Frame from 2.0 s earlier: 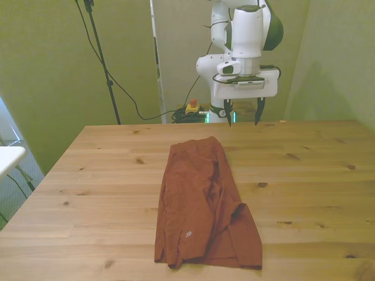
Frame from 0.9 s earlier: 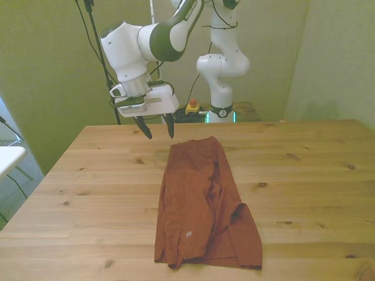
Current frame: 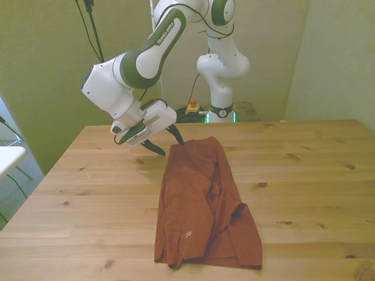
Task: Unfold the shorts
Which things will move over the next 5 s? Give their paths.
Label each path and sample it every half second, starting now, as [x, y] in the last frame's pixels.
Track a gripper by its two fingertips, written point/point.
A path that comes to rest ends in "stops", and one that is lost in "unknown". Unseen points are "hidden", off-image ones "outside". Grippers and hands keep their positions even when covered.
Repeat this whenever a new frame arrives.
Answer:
rust-orange shorts: [204, 208] [204, 208] [204, 208] [204, 207] [204, 206] [206, 205] [211, 204] [215, 205] stops
gripper: [164, 152]/[182, 143] [172, 152]/[187, 142] [176, 150]/[184, 144] [179, 147]/[180, 146] [197, 130]/[197, 130] [232, 124]/[232, 124] [260, 130]/[260, 130] [265, 138]/[271, 133] [239, 173]/[259, 167] [228, 217]/[264, 224] [226, 227]/[260, 243]

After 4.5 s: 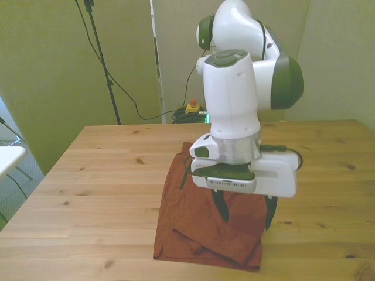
rust-orange shorts: [215, 205] [215, 205] [215, 205] [215, 205] [215, 205] [216, 205] [230, 208] [246, 213] [256, 216] [261, 217] [261, 217]
gripper: [228, 217]/[264, 224] [226, 227]/[260, 243] [219, 229]/[251, 246] [224, 233]/[244, 244] [232, 238]/[236, 240] [252, 242]/[252, 242] [305, 236]/[305, 236] [344, 235]/[344, 235] [371, 229]/[371, 229] [370, 229]/[372, 229] [351, 215]/[374, 217]

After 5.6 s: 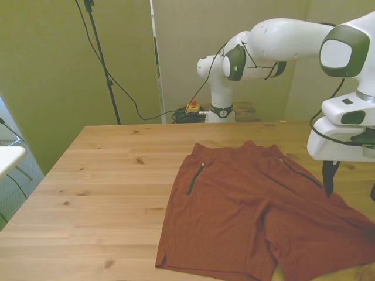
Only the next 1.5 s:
gripper: [330, 191]/[370, 193] [331, 192]/[374, 195] [349, 169]/outside [366, 122]/outside

